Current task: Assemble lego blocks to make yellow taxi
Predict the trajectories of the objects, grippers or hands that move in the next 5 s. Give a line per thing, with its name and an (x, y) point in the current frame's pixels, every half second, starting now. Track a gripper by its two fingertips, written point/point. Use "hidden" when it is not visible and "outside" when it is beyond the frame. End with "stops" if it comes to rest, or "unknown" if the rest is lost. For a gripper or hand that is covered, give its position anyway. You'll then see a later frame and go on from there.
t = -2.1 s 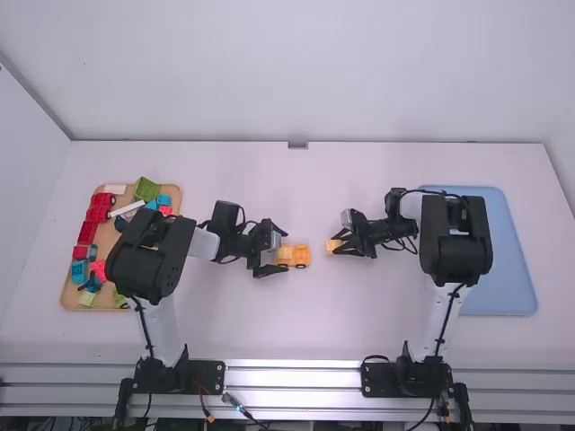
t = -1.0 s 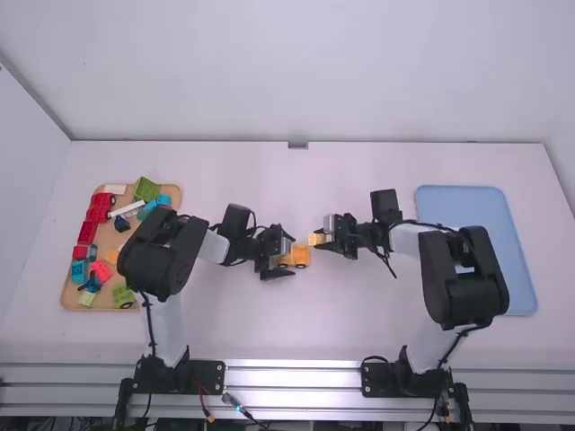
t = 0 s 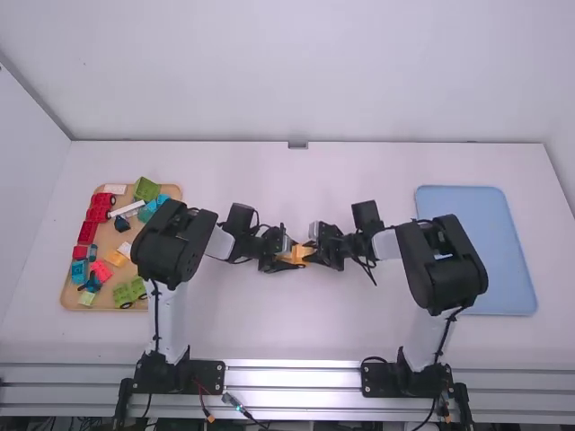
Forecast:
robot's left gripper: (299, 247)/(298, 266) (299, 246)/(298, 266) (299, 248)/(298, 268) (299, 249)/(298, 268) (299, 247)/(299, 266) (299, 247)/(299, 266) (299, 246)/(299, 266) (300, 247)/(299, 266) (300, 246)/(299, 266) (299, 236)/(300, 268) (269, 228)/(277, 259)
robot's right gripper: (303, 257)/(303, 248) (298, 258)/(298, 248) (297, 257)/(298, 248) (296, 258)/(297, 233) (299, 248)/(299, 248) (296, 248)/(296, 248) (291, 250)/(291, 250) (295, 250)/(295, 250) (309, 238)/(310, 225) (327, 247)/(341, 220) (327, 247)/(342, 220)

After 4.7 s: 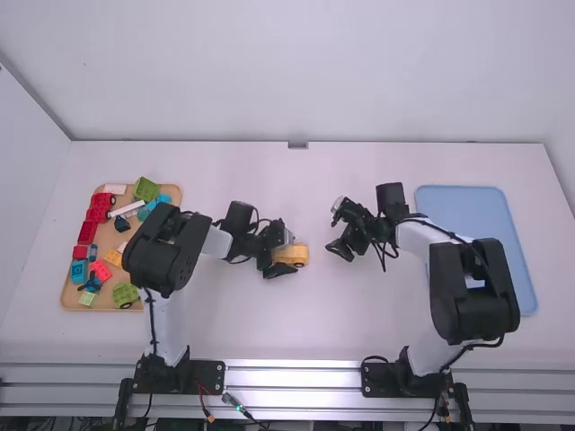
robot's left gripper: (295, 239)/(297, 270) (235, 222)/(255, 250) (154, 222)/(197, 217) (106, 246)/(141, 219) (115, 262)/(139, 233) (105, 268)/(127, 239) (101, 266)/(115, 247) (107, 270)/(117, 255) (106, 272)/(118, 256) (108, 272)/(118, 259) (107, 266)/(113, 259)
robot's right gripper: (327, 247)/(341, 220) (327, 244)/(342, 216) (326, 237)/(341, 209) (324, 232)/(340, 205) (326, 246)/(330, 211) (335, 244)/(340, 208) stops

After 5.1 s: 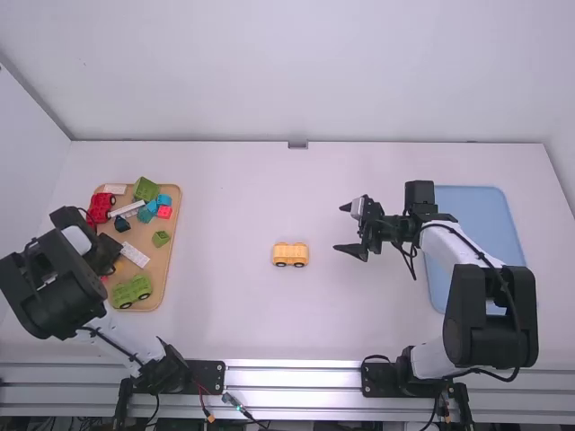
orange-yellow cab brick: (113, 262) (112, 250) (176, 245) (240, 241) (242, 245) (245, 250) stops
robot's left gripper: (108, 265)/(112, 260) (107, 250)/(113, 243) (157, 224)/(167, 221) (238, 238)/(242, 246) (246, 249)/(245, 258) (248, 247)/(246, 256) (250, 236)/(246, 268) (246, 228)/(245, 260) (251, 230)/(250, 263) (242, 226)/(242, 260) (247, 229)/(247, 263)
robot's right gripper: (334, 246)/(339, 209) (334, 246)/(339, 209) (333, 246)/(339, 209) (333, 248)/(339, 211) (336, 246)/(342, 210) (335, 246)/(341, 210) (335, 246)/(341, 210) (335, 246)/(341, 210) (337, 246)/(343, 210) (319, 257)/(321, 219) (305, 263)/(308, 226)

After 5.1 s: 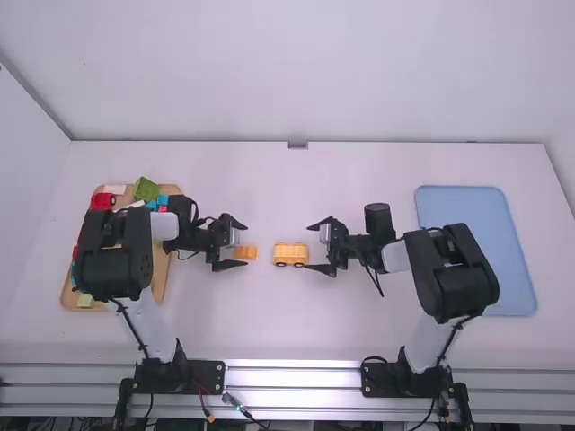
orange-yellow cab brick: (245, 252) (245, 252) (245, 252) (245, 252) (245, 252) (245, 252) (246, 250) (247, 249) (247, 246) (250, 246) (259, 247)
robot's left gripper: (247, 229)/(247, 263) (248, 230)/(248, 262) (247, 228)/(248, 261) (252, 240)/(251, 265) (247, 240)/(246, 262) (251, 245)/(251, 259) (251, 247)/(251, 256) (252, 247)/(252, 256) (251, 246)/(252, 255) (255, 242)/(256, 251) (261, 242)/(261, 251)
robot's right gripper: (305, 264)/(307, 228) (297, 266)/(297, 233) (290, 268)/(294, 235) (289, 269)/(293, 237) (289, 269)/(293, 237) (289, 269)/(293, 237) (289, 269)/(293, 238) (300, 270)/(303, 238) (292, 270)/(291, 240) (292, 264)/(292, 241) (292, 263)/(293, 243)

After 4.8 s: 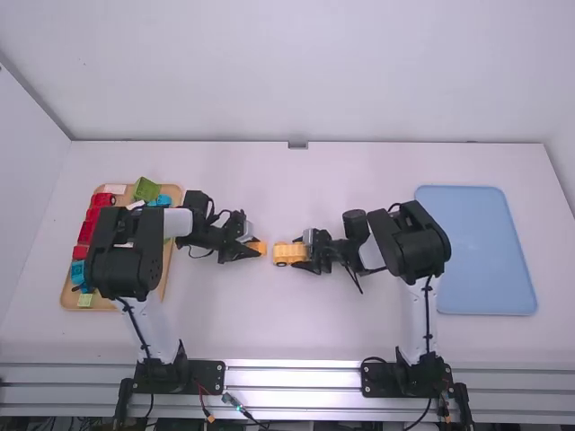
orange-yellow cab brick: (255, 248) (265, 246) (282, 243) (286, 245) (286, 248) (288, 249) stops
robot's left gripper: (260, 244)/(260, 254) (266, 240)/(266, 249) (289, 239)/(288, 249) (291, 244)/(291, 253) (292, 245)/(293, 254) (294, 245)/(294, 255) (295, 246)/(296, 255) (297, 247)/(297, 257) stops

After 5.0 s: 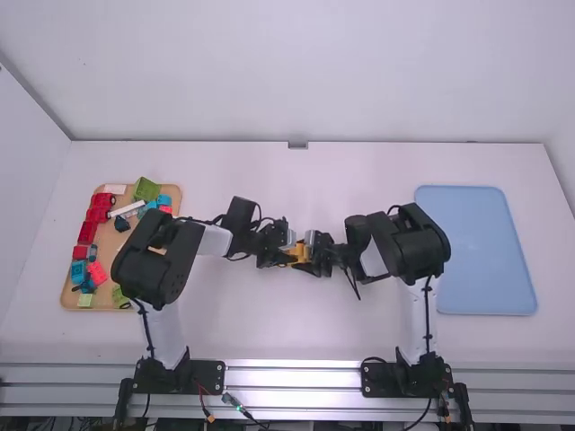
yellow wheeled car base: (292, 257) (292, 257) (292, 257) (291, 256) (291, 255) (317, 237) (387, 219) (461, 242) (462, 245) hidden (462, 245)
small yellow brick: (302, 252) (302, 252) (302, 252) (302, 251) (301, 251) (326, 235) (376, 212) hidden hidden hidden hidden
orange-yellow cab brick: (291, 250) (291, 250) (292, 250) (291, 250) (291, 249) (317, 232) (389, 213) (464, 238) (464, 240) hidden (464, 242)
robot's left gripper: (296, 247)/(297, 260) (296, 247)/(297, 259) (296, 244)/(297, 262) (287, 235)/(289, 257) (249, 206)/(257, 237) (230, 212)/(242, 241) (221, 207)/(240, 231) (222, 208)/(241, 230) (220, 208)/(241, 227) (225, 208)/(253, 217) (228, 186)/(265, 196)
robot's right gripper: (293, 264)/(295, 245) (293, 264)/(295, 245) (293, 264)/(295, 245) (293, 264)/(295, 245) (292, 263)/(295, 244) (297, 251)/(303, 233) (391, 223)/(411, 215) (454, 243)/(476, 246) (440, 240)/(475, 247) (451, 223)/(493, 233) (382, 208)/(422, 204)

